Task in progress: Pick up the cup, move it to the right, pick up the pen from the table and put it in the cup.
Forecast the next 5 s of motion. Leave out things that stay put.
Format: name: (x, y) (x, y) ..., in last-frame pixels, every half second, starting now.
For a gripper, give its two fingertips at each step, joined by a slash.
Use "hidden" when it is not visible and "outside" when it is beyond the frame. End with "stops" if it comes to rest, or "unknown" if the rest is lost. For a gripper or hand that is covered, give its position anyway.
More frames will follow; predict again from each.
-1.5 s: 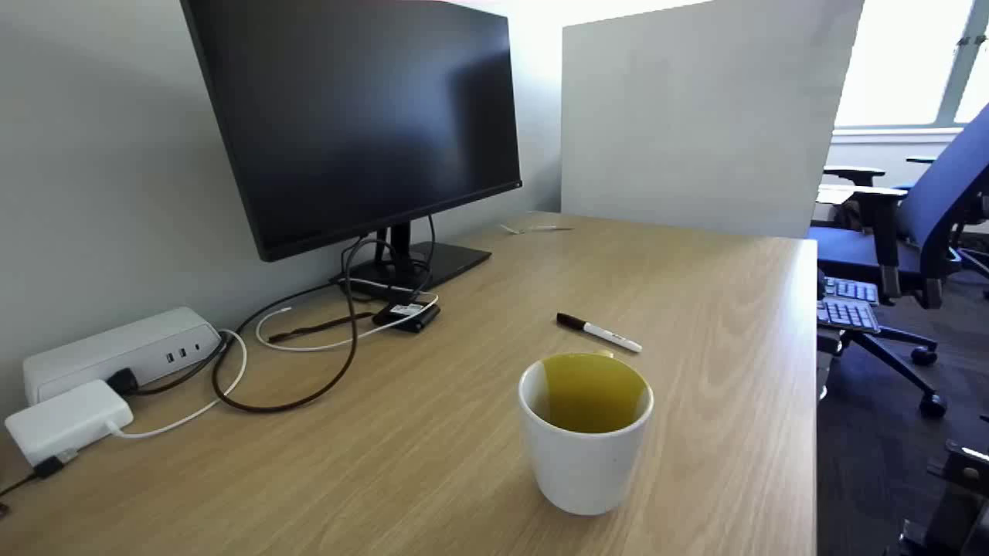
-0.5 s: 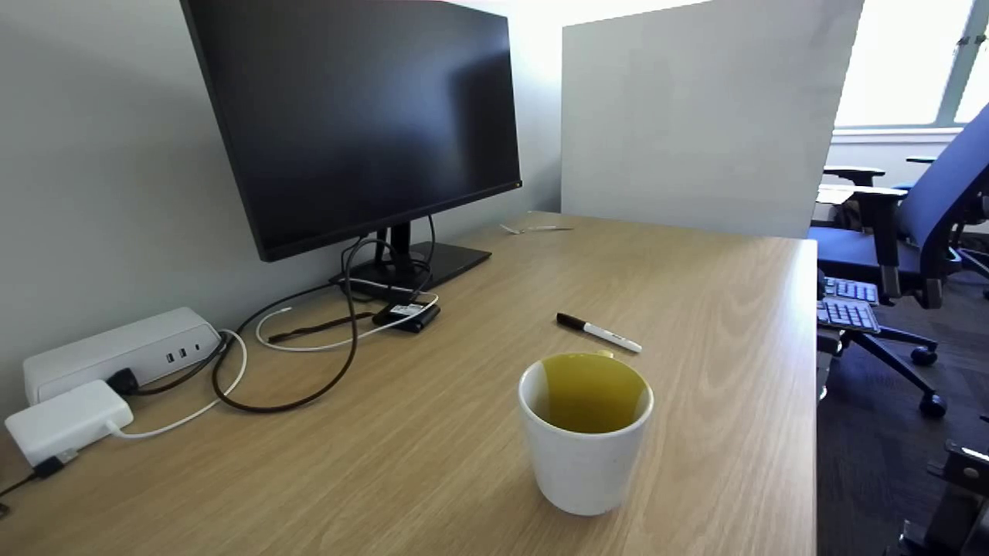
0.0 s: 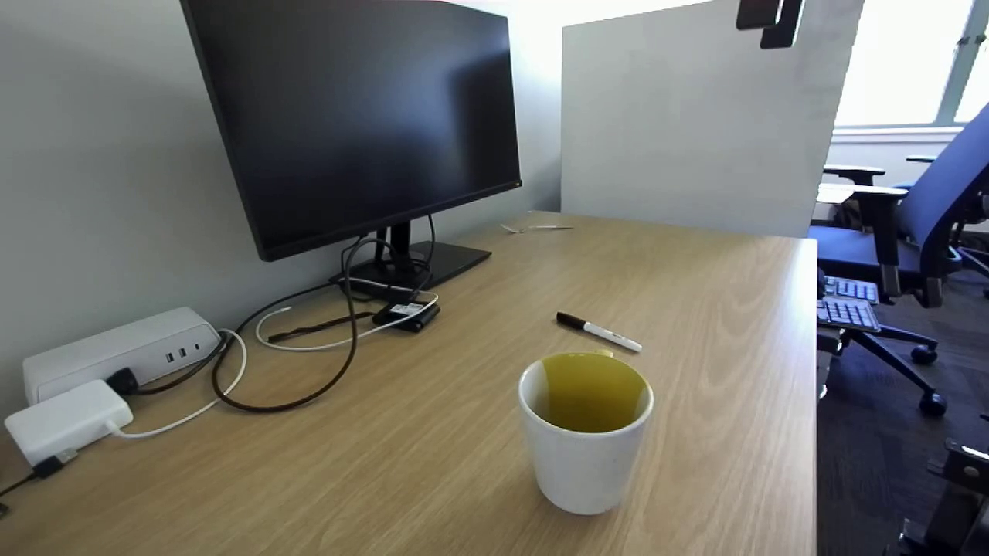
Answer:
white and yellow mug: (586, 431) (586, 431) (586, 431) (586, 431) (586, 431) (586, 431) (586, 431) (586, 431) (583, 428) (569, 362) (574, 228)
gripper: (773, 42)/(759, 23) (734, 168)/(729, 183) (661, 226)/(667, 263) (587, 262)/(590, 304) (560, 307)/(566, 354) (558, 329)/(570, 376) (574, 357)/(592, 405) (584, 399)/(596, 431) (581, 413)/(584, 419) (560, 352)/(561, 357) (584, 205)/(582, 208)

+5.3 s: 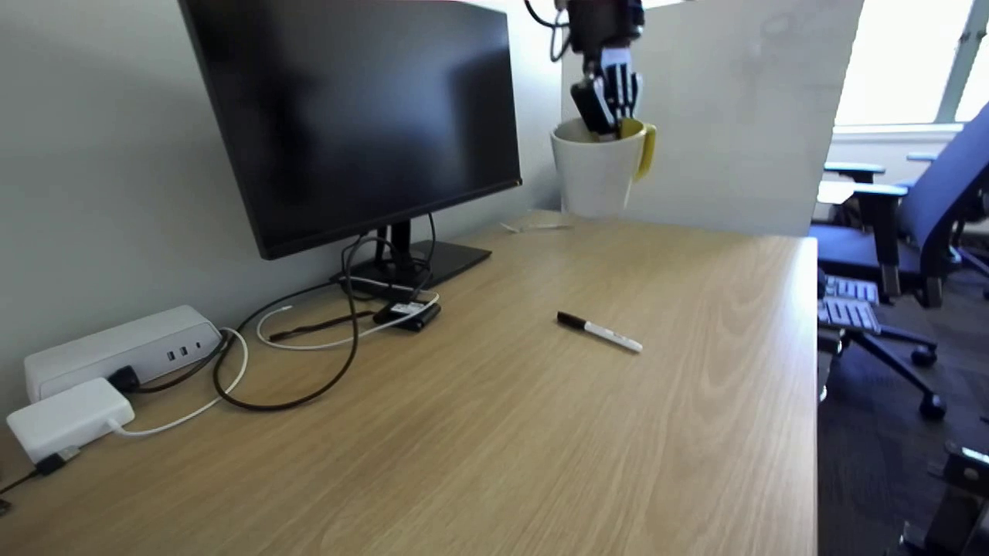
white and yellow mug: (600, 167) (656, 128) (653, 179) (642, 229) (637, 254) (638, 261) stops
gripper: (617, 166)/(614, 167) (676, 130)/(672, 130) (681, 177)/(675, 177) (659, 235)/(654, 235) (654, 256)/(649, 256) (659, 264)/(654, 264) (671, 262)/(642, 262) (658, 191)/(609, 186) (646, 104)/(593, 97) (667, 129)/(632, 135) (667, 134)/(633, 141)

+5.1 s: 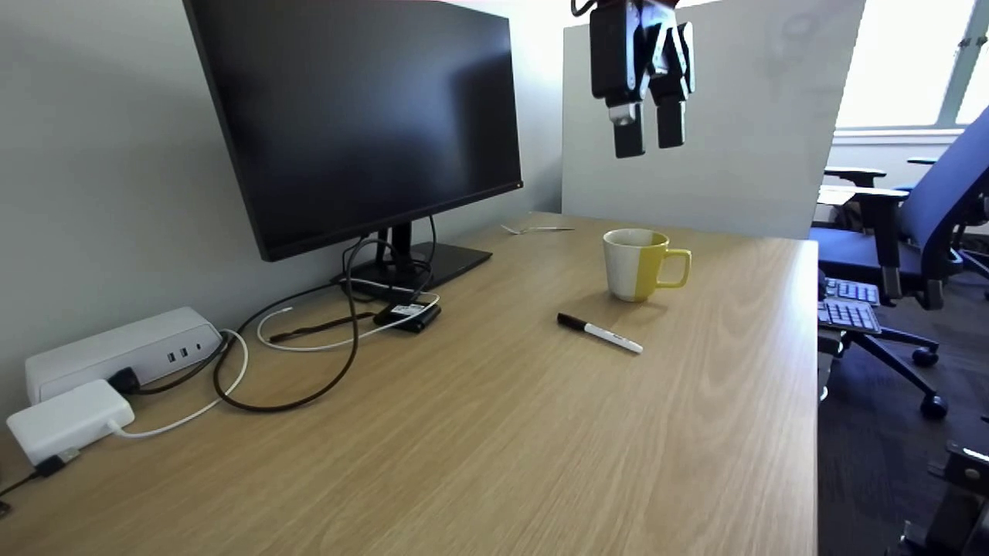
white marker pen with black cap: (600, 332) (600, 332) (600, 332) (600, 332) (600, 332) (600, 332) (600, 332) (602, 328) (579, 282) (582, 197) (618, 161)
gripper: (666, 143)/(632, 151) (645, 237)/(616, 260) (633, 268)/(609, 293) (604, 289)/(580, 313) (591, 293)/(565, 316) (589, 308)/(566, 330) (583, 318)/(570, 329) (577, 320)/(572, 325) (555, 276)/(548, 280) (552, 187)/(543, 190) (608, 102)/(597, 107)

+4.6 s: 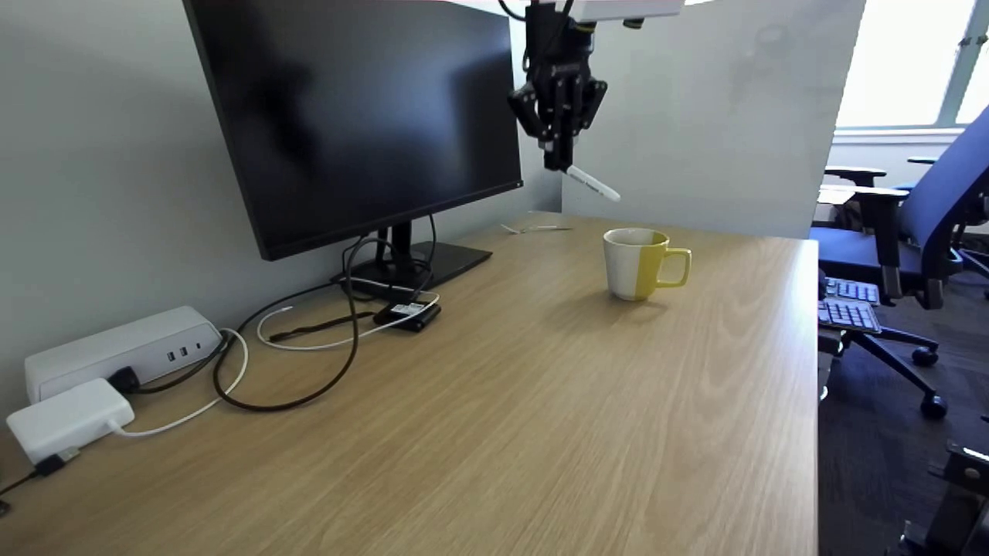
white marker pen with black cap: (584, 179) (627, 157) (670, 134) (672, 149) (654, 170) (634, 172) (632, 187) (631, 204) (629, 236) (626, 244) (626, 251)
gripper: (560, 167)/(550, 170) (618, 98)/(608, 103) (651, 100)/(640, 107) (655, 106)/(644, 113) (639, 138)/(629, 144) (615, 136)/(605, 141) (625, 158)/(615, 162) (624, 174)/(614, 178) (617, 197)/(608, 200) (613, 202)/(603, 206) (620, 203)/(591, 213)

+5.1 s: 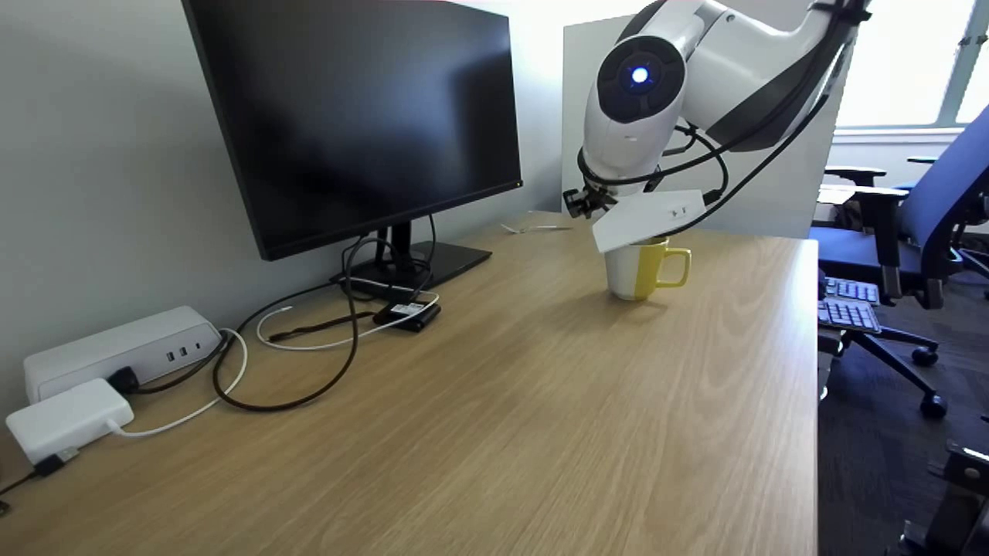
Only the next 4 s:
gripper: (621, 203)/(585, 216) (621, 175)/(569, 191) (620, 151)/(564, 164) (637, 145)/(577, 157) (656, 115)/(591, 124) (695, 89)/(622, 99) (740, 83)/(671, 87) (761, 78)/(718, 64) (773, 79)/(761, 54)

